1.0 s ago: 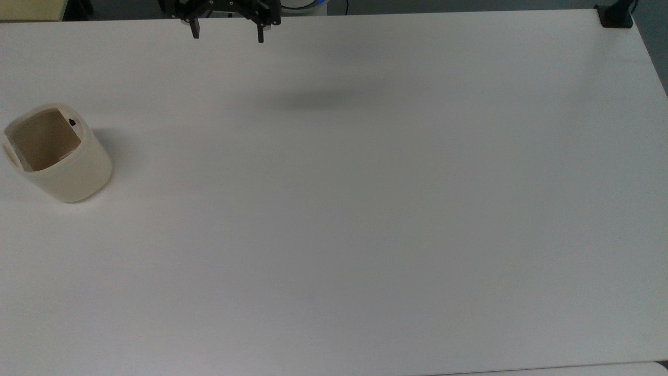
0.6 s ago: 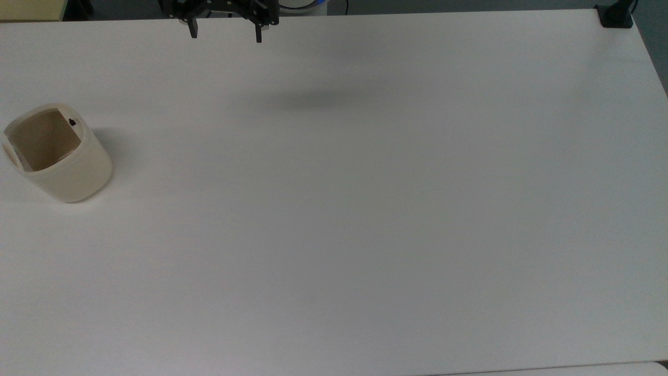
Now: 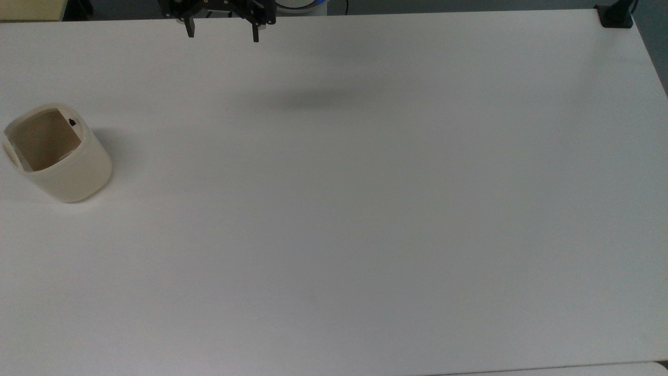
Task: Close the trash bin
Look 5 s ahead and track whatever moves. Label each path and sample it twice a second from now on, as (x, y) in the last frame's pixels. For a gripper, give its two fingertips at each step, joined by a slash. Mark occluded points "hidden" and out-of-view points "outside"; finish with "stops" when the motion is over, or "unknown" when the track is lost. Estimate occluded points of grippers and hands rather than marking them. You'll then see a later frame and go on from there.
gripper: (194, 35)/(253, 39) (184, 32)/(244, 35) (190, 36)/(245, 38) (216, 43)/(222, 43) (202, 53)/(203, 53) (114, 60)/(114, 60) (55, 97)/(56, 97) outside outside outside outside

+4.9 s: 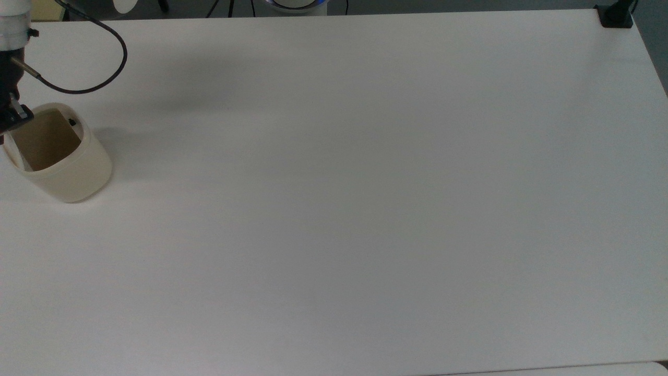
gripper: outside (26, 145)/(27, 145) (59, 142)/(59, 142) (72, 141)/(72, 141) (79, 145)/(80, 145) (82, 146)/(82, 147) (149, 120)/(150, 121) (192, 86)/(193, 86) (226, 48)/(227, 48) (227, 38)/(249, 39) (220, 31)/(279, 34)

